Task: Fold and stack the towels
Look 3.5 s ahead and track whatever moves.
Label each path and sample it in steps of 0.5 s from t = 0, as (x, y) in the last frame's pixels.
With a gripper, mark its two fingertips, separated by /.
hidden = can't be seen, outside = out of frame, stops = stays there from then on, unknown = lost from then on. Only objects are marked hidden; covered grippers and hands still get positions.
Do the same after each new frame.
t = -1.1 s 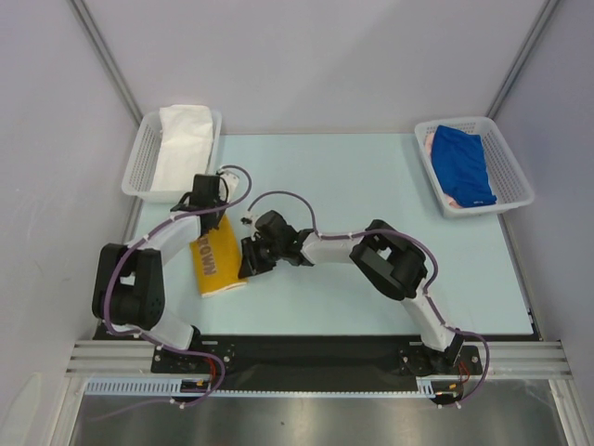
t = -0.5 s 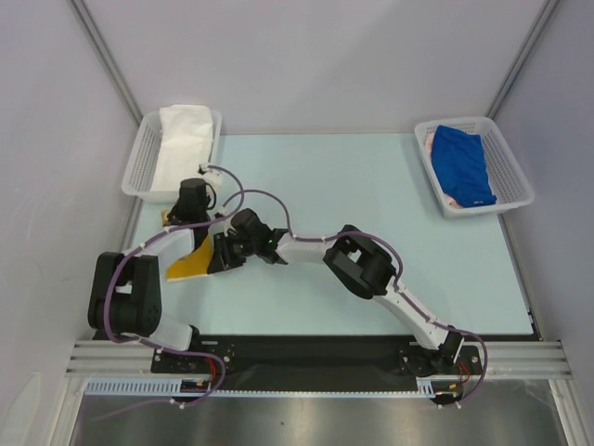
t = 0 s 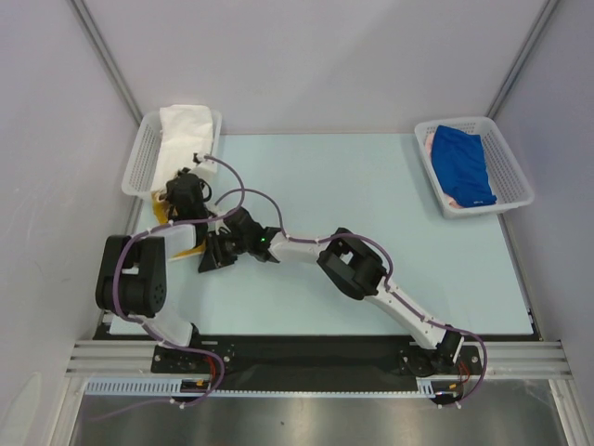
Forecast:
yellow lettered towel: (178, 224) (175, 193) (169, 169) (176, 156) (184, 155) (190, 155) stops
robot's left gripper: (169, 183)/(169, 183) (164, 164)/(164, 164) (165, 145)/(165, 145) (174, 132)/(174, 132) (182, 123)/(182, 123) (161, 111)/(188, 117) (157, 118)/(186, 118) (230, 131)/(264, 128)
robot's right gripper: (201, 272)/(205, 271) (229, 272)/(233, 271) (251, 255)/(255, 254) (266, 249)/(271, 249) (272, 246)/(276, 245) (273, 244)/(278, 243) (276, 242)/(281, 241) (299, 196)/(321, 194)

